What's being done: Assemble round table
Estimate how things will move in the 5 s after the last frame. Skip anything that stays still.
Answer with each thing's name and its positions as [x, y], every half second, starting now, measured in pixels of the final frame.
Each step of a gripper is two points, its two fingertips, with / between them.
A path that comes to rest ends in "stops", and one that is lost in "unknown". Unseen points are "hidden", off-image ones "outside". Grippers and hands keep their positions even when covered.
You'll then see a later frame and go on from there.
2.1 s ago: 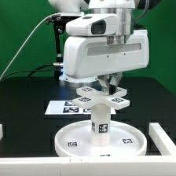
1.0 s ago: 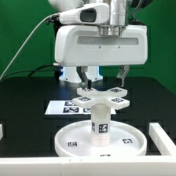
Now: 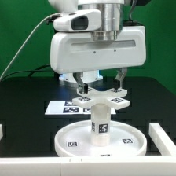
white cross-shaped table base: [101, 100] [101, 100] [101, 100] [101, 100] [101, 100] [103, 100] [109, 100] [111, 100] stops
white cylindrical table leg: [100, 131] [100, 131] [100, 131] [100, 131] [100, 131] [103, 131] [108, 131] [110, 131] stops
white round tabletop: [101, 141] [101, 141] [101, 141] [101, 141] [101, 141] [103, 141] [109, 141] [110, 141] stops
gripper: [87, 93]/[114, 89] [84, 92]/[114, 89] [83, 90]/[115, 88] [87, 94]/[118, 93] [86, 94]/[118, 94] [90, 94]/[115, 94] [101, 96]/[102, 96] [102, 95]/[102, 95] [96, 92]/[123, 91] [95, 95]/[126, 93] [96, 100]/[127, 98]

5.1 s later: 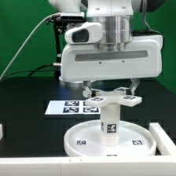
gripper: [96, 100]/[126, 98] [100, 100]/[121, 98] [102, 99]/[123, 99] [103, 98]/[121, 101] [107, 98]/[117, 103] [106, 97]/[118, 104] [103, 86]/[127, 89] [97, 88]/[127, 85] [98, 90]/[127, 87] [96, 93]/[124, 90] [99, 98]/[128, 95]

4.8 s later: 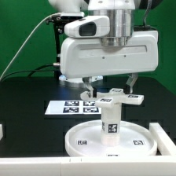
gripper: [96, 97]/[125, 93] [99, 102]/[127, 99] [102, 102]/[121, 100] [102, 102]/[123, 102] [104, 100]/[120, 104] [103, 99]/[122, 104] [103, 86]/[129, 89] [101, 88]/[132, 87] [96, 92]/[126, 88] [97, 95]/[123, 90] [97, 98]/[123, 93]

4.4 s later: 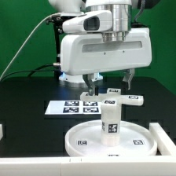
gripper: [97, 95]/[122, 90] [98, 98]/[123, 93] [98, 102]/[123, 96] [100, 104]/[126, 99] [102, 103]/[122, 100] [102, 102]/[122, 103] [105, 101]/[119, 105] [105, 100]/[120, 105] [103, 83]/[130, 84] [100, 89]/[132, 87] [99, 95]/[124, 90]

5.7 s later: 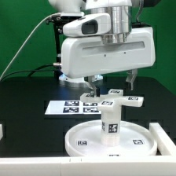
gripper: [98, 96]/[125, 91] [98, 99]/[125, 94] [99, 102]/[127, 96] [99, 102]/[126, 96] [96, 105]/[124, 100] [101, 104]/[120, 101] [102, 104]/[123, 103] [103, 103]/[122, 105] [106, 102]/[117, 106] [107, 101]/[116, 107] [107, 88]/[127, 92]

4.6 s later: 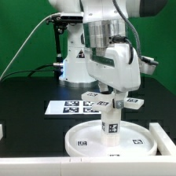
gripper: [107, 100]/[117, 106] [106, 87]/[129, 90] [100, 91]/[132, 89] [98, 92]/[127, 89] [97, 95]/[127, 92] [96, 103]/[125, 100] [99, 105]/[125, 102] [102, 103]/[123, 105] [103, 102]/[120, 106] [106, 102]/[117, 107] [108, 96]/[122, 102]

